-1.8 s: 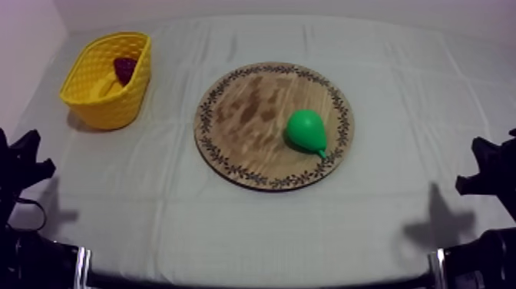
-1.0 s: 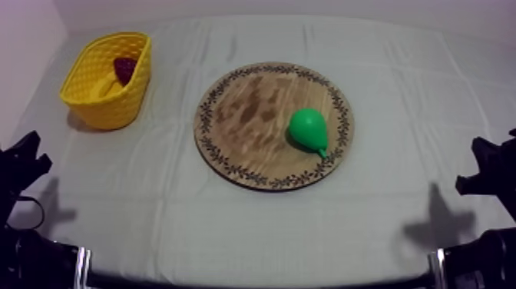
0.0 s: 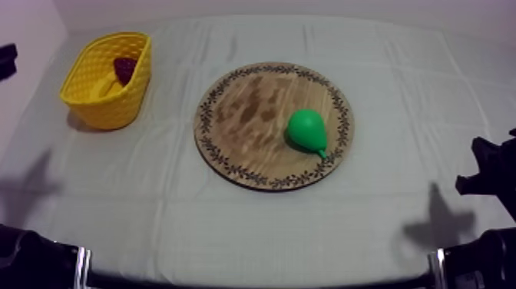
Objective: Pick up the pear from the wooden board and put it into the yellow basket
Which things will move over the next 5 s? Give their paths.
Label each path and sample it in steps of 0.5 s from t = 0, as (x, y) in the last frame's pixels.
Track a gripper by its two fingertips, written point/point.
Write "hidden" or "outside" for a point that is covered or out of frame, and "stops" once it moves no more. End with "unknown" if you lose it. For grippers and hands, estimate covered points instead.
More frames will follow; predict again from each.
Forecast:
robot's left gripper: (15, 57)/(15, 57) outside outside outside (260, 17)/(260, 17) (291, 61)/(291, 61) (286, 56)/(295, 74) (276, 63)/(283, 123) (295, 78)/(292, 136) (310, 92)/(304, 147) (307, 94)/(303, 145)

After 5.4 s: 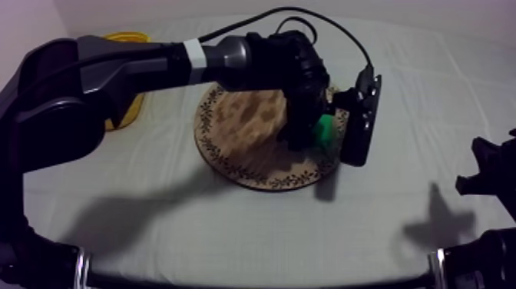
green toy pear: (317, 129) (317, 130) (316, 132) (315, 131) (311, 116) (248, 77) (154, 47) (111, 37) (96, 48) (106, 70) (109, 80)
robot's left gripper: (307, 96)/(304, 139) (307, 88)/(300, 138) (312, 93)/(303, 144) (315, 102)/(308, 144) (305, 94)/(302, 129) (260, 57)/(261, 95) (145, 52)/(155, 90) (92, 15)/(120, 33) (86, 41)/(115, 45) (97, 69)/(125, 73) (87, 68)/(129, 70)

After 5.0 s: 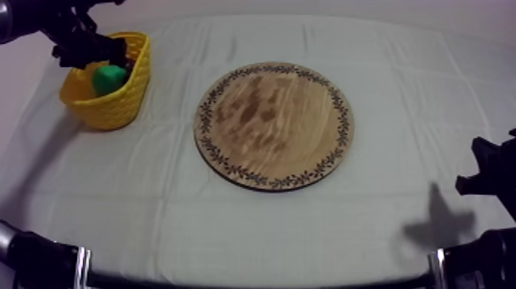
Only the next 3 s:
green toy pear: (109, 80) (110, 92) stops
robot's left gripper: (87, 68)/(129, 70) (75, 49)/(110, 45) (60, 27)/(65, 26) (23, 58)/(23, 58) (28, 112)/(28, 112) (43, 133)/(43, 133) (43, 135)/(43, 135)

